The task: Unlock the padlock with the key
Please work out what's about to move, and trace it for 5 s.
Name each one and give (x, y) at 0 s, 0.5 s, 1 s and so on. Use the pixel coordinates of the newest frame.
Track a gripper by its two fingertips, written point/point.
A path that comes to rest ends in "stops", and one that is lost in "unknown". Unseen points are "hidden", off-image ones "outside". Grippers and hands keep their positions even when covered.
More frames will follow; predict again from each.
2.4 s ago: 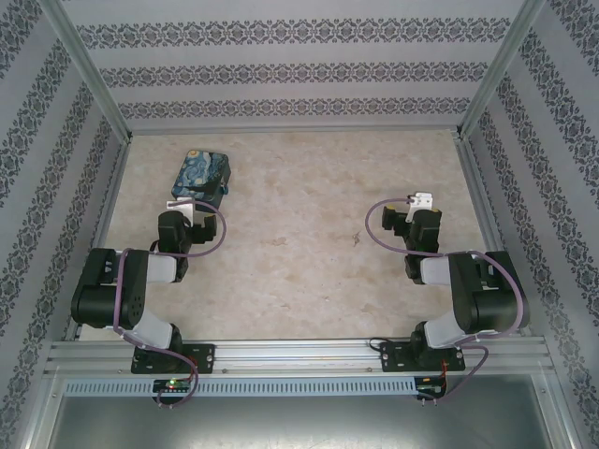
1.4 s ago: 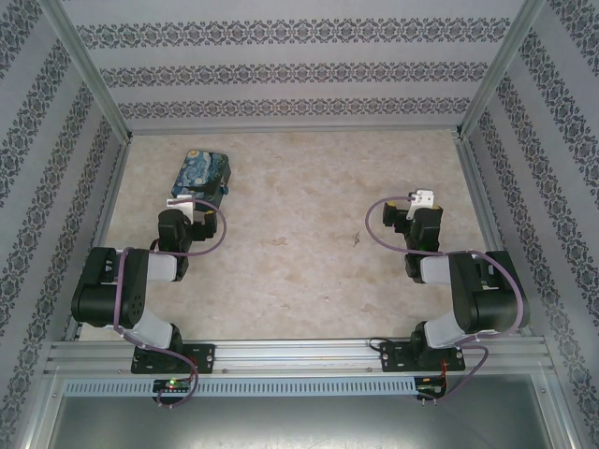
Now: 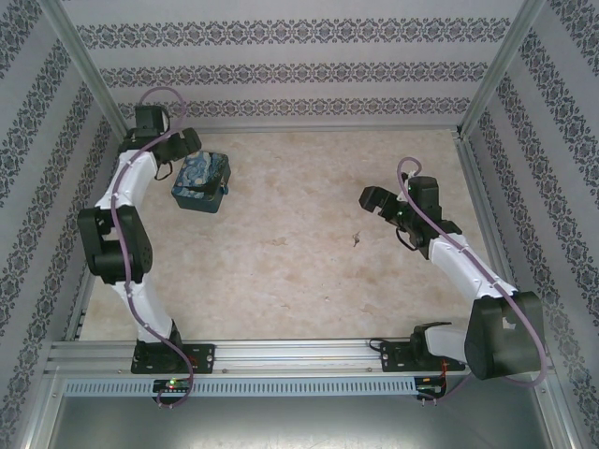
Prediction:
blue Starry Night tin box: (201, 181) (201, 181) (247, 187) (260, 186) (262, 185) (269, 188) (294, 216) (300, 223) (300, 223) (300, 214) (300, 209)
small blue padlock: (225, 190) (225, 190) (267, 199) (278, 202) (279, 202) (283, 207) (302, 239) (306, 247) (306, 247) (300, 238) (299, 234)
robot's left gripper: (164, 156)/(193, 143) (175, 167)/(199, 153) (238, 161)/(260, 151) (264, 166)/(289, 157) (234, 150)/(257, 137) (256, 158)/(279, 145) (309, 190)/(332, 181) (278, 173)/(303, 161) (262, 222)/(286, 208) (271, 206)/(292, 190) (269, 199)/(289, 182)
robot's right gripper: (365, 195)/(390, 208) (363, 200)/(387, 214) (363, 200)/(386, 215) (348, 182)/(372, 196) (338, 180)/(360, 193) (350, 179)/(372, 194) (349, 188)/(371, 202) (332, 203)/(355, 215) (321, 211)/(342, 222) (313, 205)/(331, 218) (314, 195)/(331, 211)

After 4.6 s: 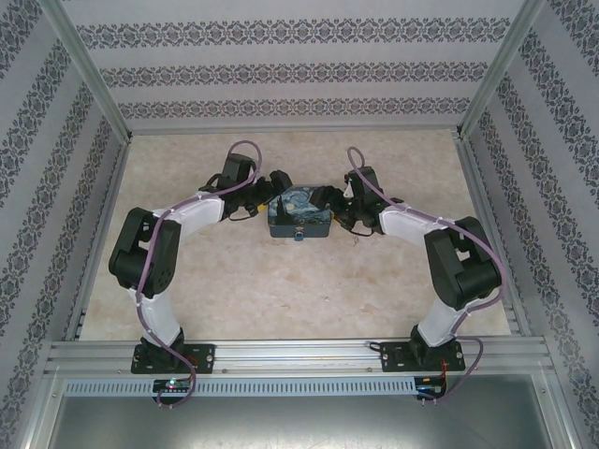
small metal keys on a ring: (356, 239) (356, 239) (356, 239) (356, 239) (356, 239) (356, 239) (355, 239) (349, 233) (343, 225) (326, 190) (317, 182)
robot's left gripper: (270, 203)/(290, 186) (269, 202)/(288, 185) (254, 201)/(272, 182) (251, 204)/(270, 185) (251, 204)/(269, 186) (251, 204)/(269, 186) (251, 205)/(270, 186) (251, 205)/(269, 186) (261, 204)/(276, 183) (285, 192)/(287, 165) (301, 189)/(300, 173)
robot's right gripper: (311, 201)/(329, 216) (322, 191)/(339, 209) (348, 217)/(369, 227) (348, 231)/(363, 234) (349, 237)/(362, 239) (353, 238)/(361, 239) (354, 232)/(354, 233) (352, 235)/(352, 235) (343, 220)/(343, 220) (326, 182)/(326, 183) (319, 176)/(320, 176)

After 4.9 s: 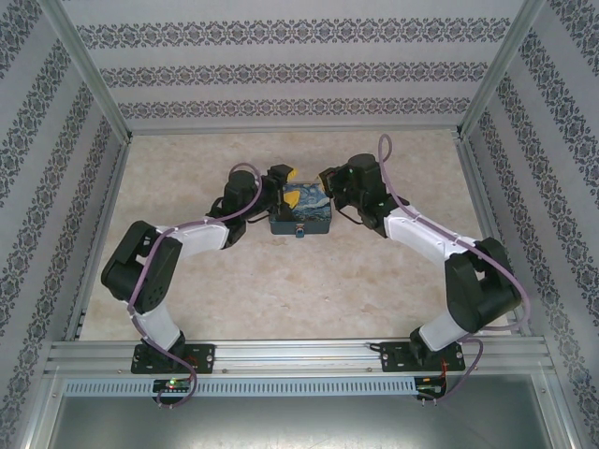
small metal keys on a ring: (317, 181) (314, 182) (311, 182) (310, 182) (309, 183) (309, 184) (309, 184) (307, 185) (303, 169) (297, 168) (296, 164)
robot's left gripper: (298, 191)/(297, 172) (308, 182)/(306, 168) (307, 178)/(306, 171) (305, 182)/(303, 171) (305, 186)/(304, 175) (305, 187)/(304, 177) (305, 182)/(305, 179) (302, 179)/(302, 179) (299, 163)/(299, 163) (295, 159)/(295, 159) (294, 152)/(294, 152)
robot's right gripper: (321, 176)/(321, 177) (316, 175)/(316, 176) (314, 175)/(314, 176) (314, 177)/(314, 178) (314, 178)/(315, 179) (314, 180)/(314, 181) (313, 181)/(313, 181) (317, 176)/(320, 189) (321, 156)/(325, 169) (307, 149)/(309, 159) (306, 144)/(306, 151)

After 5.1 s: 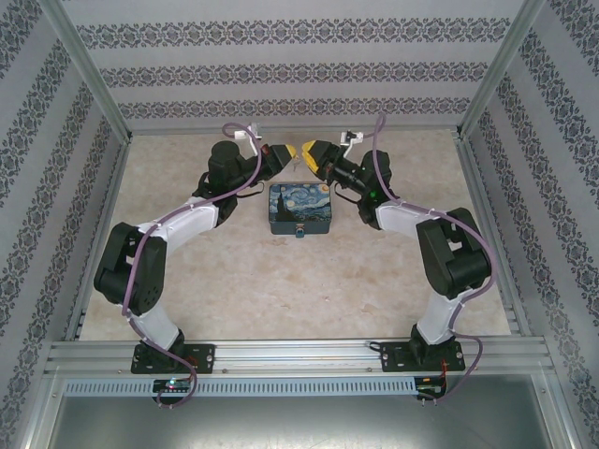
robot's left gripper: (294, 150)/(294, 150) (294, 147)/(294, 147) (294, 148)/(294, 148) (294, 148)/(294, 148) (295, 149)/(295, 149) (291, 156)/(299, 146) (282, 161)/(294, 148) (280, 218)/(303, 213) (287, 239)/(310, 239) (289, 236)/(311, 239) (292, 230)/(313, 234)
robot's right gripper: (304, 146)/(303, 153) (298, 150)/(298, 154) (296, 152)/(296, 156) (296, 154)/(296, 157) (296, 156)/(296, 156) (299, 160)/(299, 161) (309, 170)/(309, 171) (317, 183)/(317, 183) (316, 184)/(316, 184) stops

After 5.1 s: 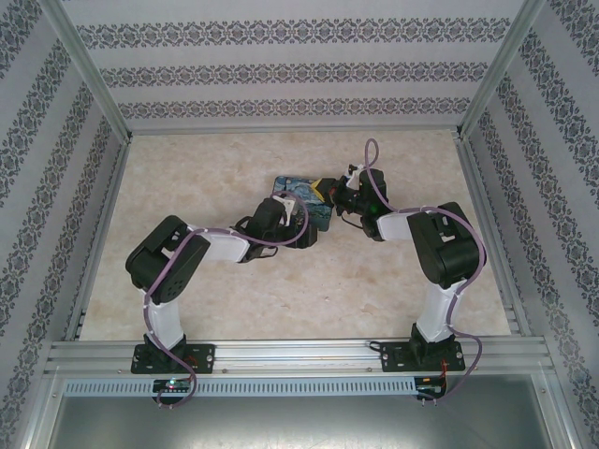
blue Starry Night tin box: (302, 203) (305, 201) (307, 200) (309, 199) (311, 199) stops
robot's left gripper: (293, 230)/(315, 233) (301, 226)/(322, 228) (303, 227)/(323, 228) (306, 225)/(326, 226) (310, 224)/(328, 222) (301, 224)/(322, 226) (304, 218)/(325, 222) (306, 221)/(327, 226) (315, 222)/(332, 222) (315, 223)/(330, 219) (314, 222)/(327, 217)

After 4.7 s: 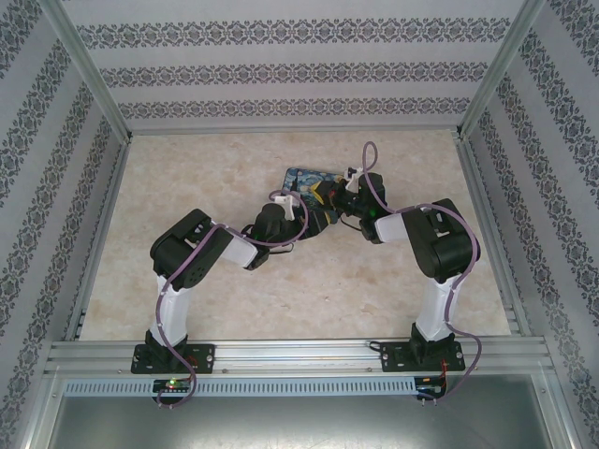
robot's left gripper: (314, 222)/(328, 218) (314, 221)/(325, 217) (311, 223)/(323, 218) (310, 223)/(319, 219) (311, 222)/(315, 220) (310, 219)/(311, 218) (298, 220)/(299, 219) (299, 223)/(300, 223) (301, 218)/(302, 217) (305, 216)/(305, 215) (306, 218)/(307, 217)
robot's right gripper: (313, 188)/(313, 189) (313, 188)/(313, 189) (312, 188)/(313, 188) (312, 188)/(312, 188) (312, 188)/(312, 188) (320, 181)/(320, 181) (320, 202)/(320, 203) (321, 224)/(321, 224) (321, 231)/(321, 231) (321, 229)/(321, 229) (323, 225)/(323, 225)

